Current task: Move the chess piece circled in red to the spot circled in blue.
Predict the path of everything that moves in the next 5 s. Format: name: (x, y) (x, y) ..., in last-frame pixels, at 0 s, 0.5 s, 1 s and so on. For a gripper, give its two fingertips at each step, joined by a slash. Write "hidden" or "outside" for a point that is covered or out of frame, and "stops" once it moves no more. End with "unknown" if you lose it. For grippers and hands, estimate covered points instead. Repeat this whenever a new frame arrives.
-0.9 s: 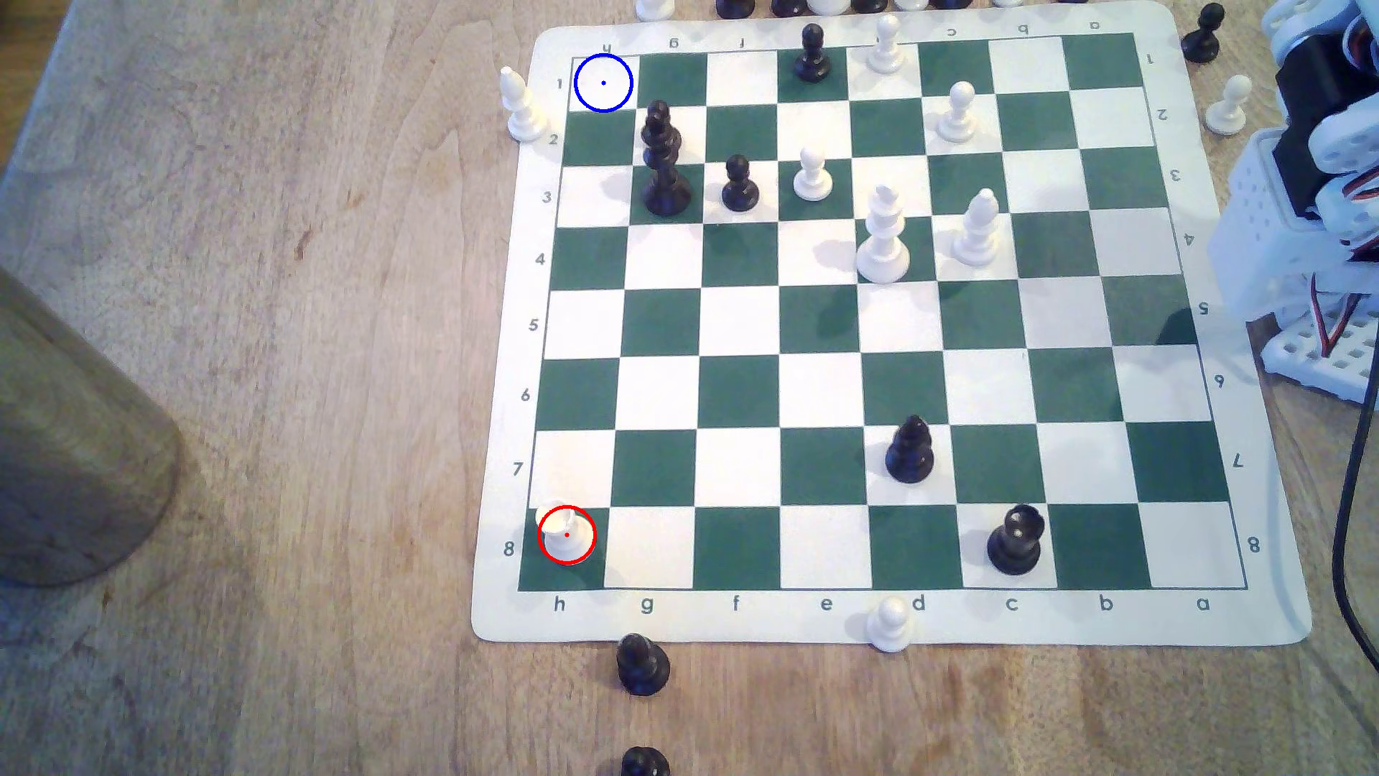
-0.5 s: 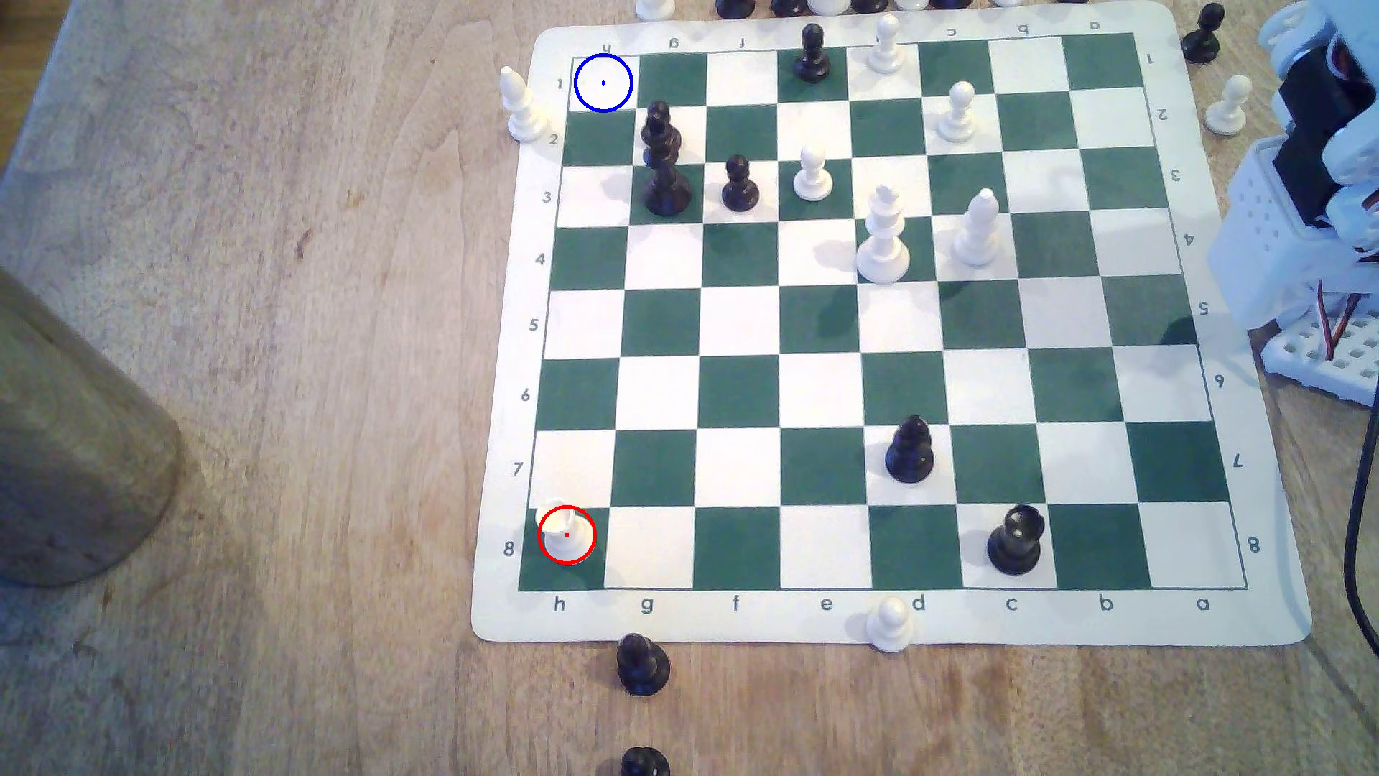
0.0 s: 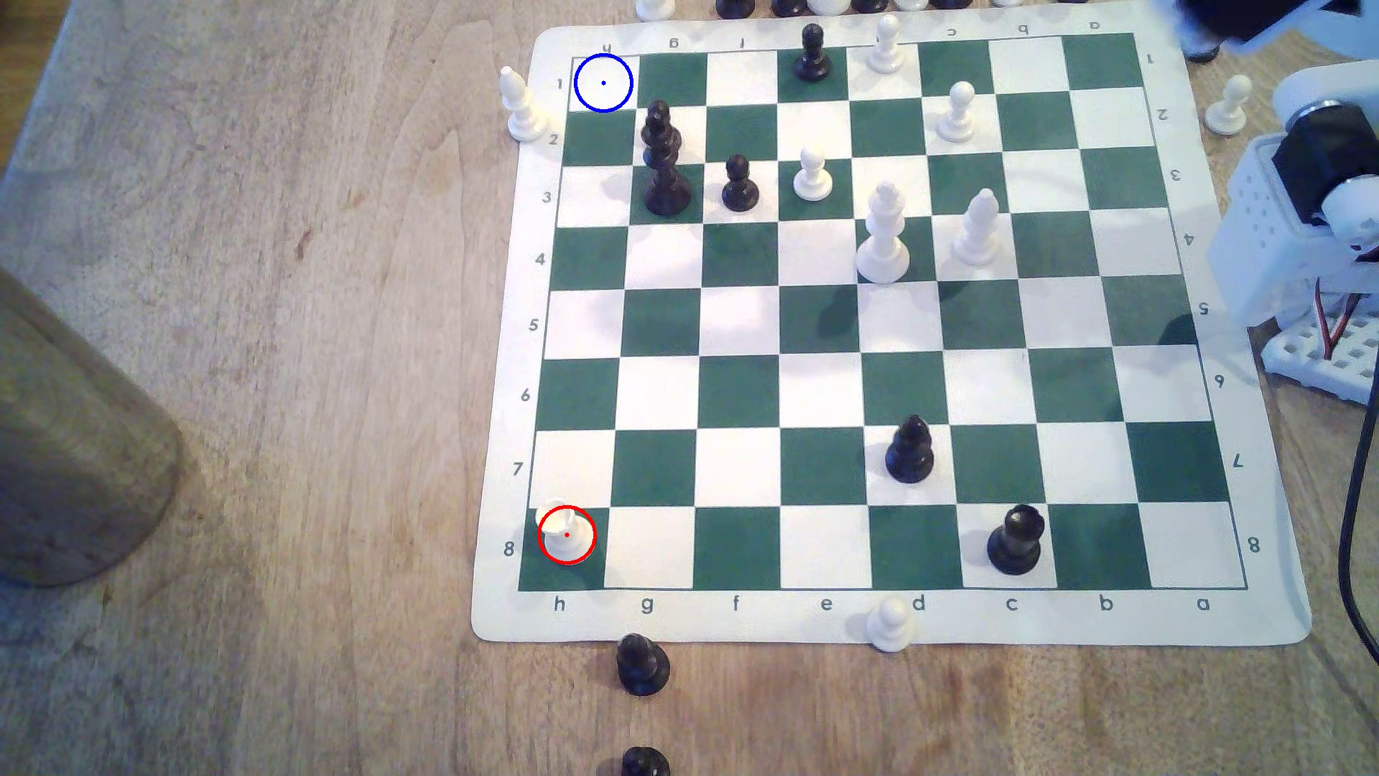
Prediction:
gripper: outside (844, 212)/(844, 212) (712, 329)/(712, 330) (641, 416)/(650, 459) (580, 466)/(588, 511) (560, 486)/(568, 533) (547, 500)/(555, 539) (542, 510)/(550, 547) (550, 511)/(553, 525) (528, 319)/(529, 333) (561, 46)/(556, 58)

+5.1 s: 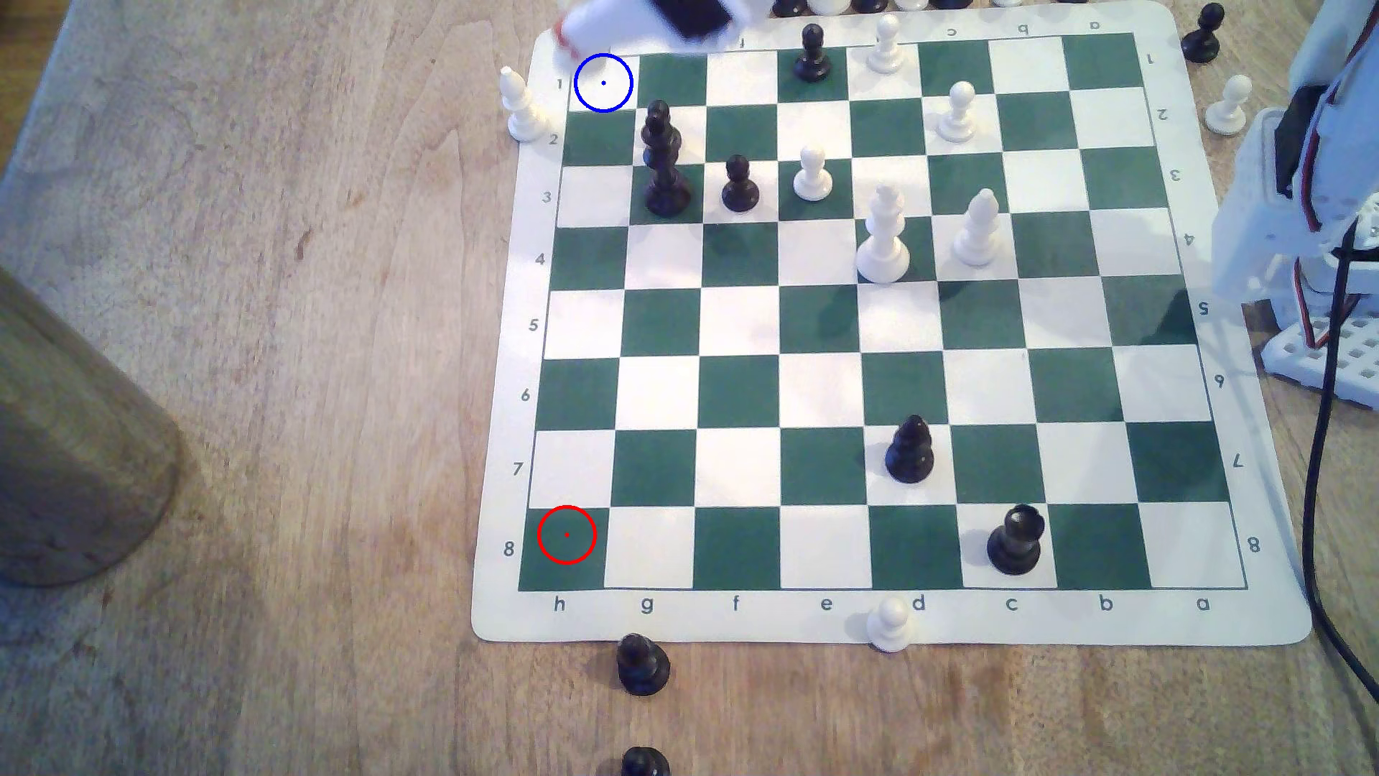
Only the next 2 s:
white pawn: hidden (582, 26) (586, 35) (592, 50) (599, 65)
gripper: (569, 8)/(564, 19) outside (589, 14)/(583, 24) (591, 27)/(585, 36) (592, 38)/(586, 47)

